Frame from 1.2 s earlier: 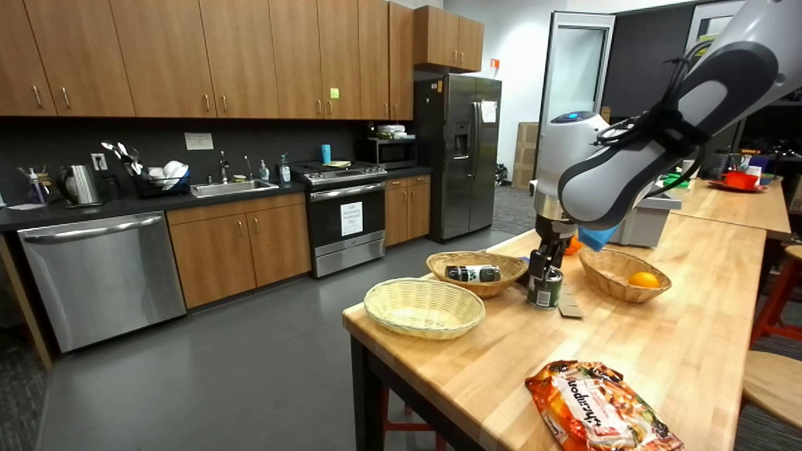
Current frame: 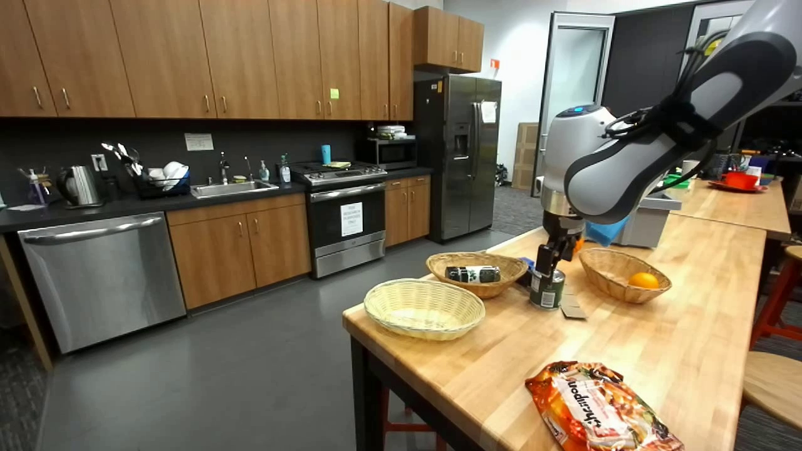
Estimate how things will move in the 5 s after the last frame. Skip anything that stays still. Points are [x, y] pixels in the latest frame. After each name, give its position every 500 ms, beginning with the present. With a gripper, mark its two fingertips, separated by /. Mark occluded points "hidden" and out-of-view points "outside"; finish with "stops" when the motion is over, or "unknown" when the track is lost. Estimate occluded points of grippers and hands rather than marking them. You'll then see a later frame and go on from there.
dark green tin can: [546, 289] [546, 289] [544, 288] [545, 288] [547, 287] [549, 285] [550, 283] [553, 282] [561, 275] [567, 259] [542, 247]
gripper: [565, 261]/[547, 282] [561, 267]/[543, 288] [552, 269]/[533, 289] [557, 272]/[538, 292] [559, 280]/[541, 299] [552, 276]/[536, 294] [549, 273]/[534, 289] [552, 270]/[538, 285] [560, 264]/[548, 280] [565, 248]/[553, 265] [539, 236]/[528, 254]

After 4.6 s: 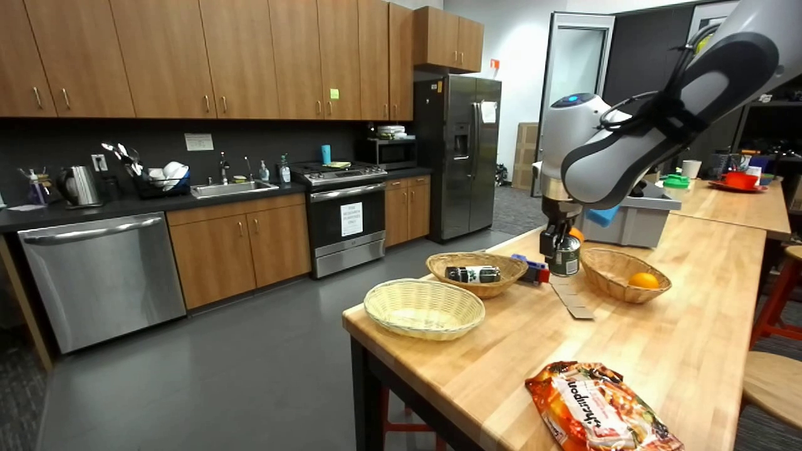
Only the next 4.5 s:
dark green tin can: [564, 256] [537, 245] [515, 239] [493, 242] [472, 248] [451, 270] [444, 294] [443, 306] stops
gripper: [561, 245]/[550, 262] [534, 234]/[524, 252] [511, 225]/[502, 245] [486, 229]/[480, 250] [463, 235]/[462, 259] [439, 254]/[443, 282] [427, 279]/[435, 309] [435, 281]/[443, 316] [444, 267]/[448, 302] [464, 232]/[464, 265]

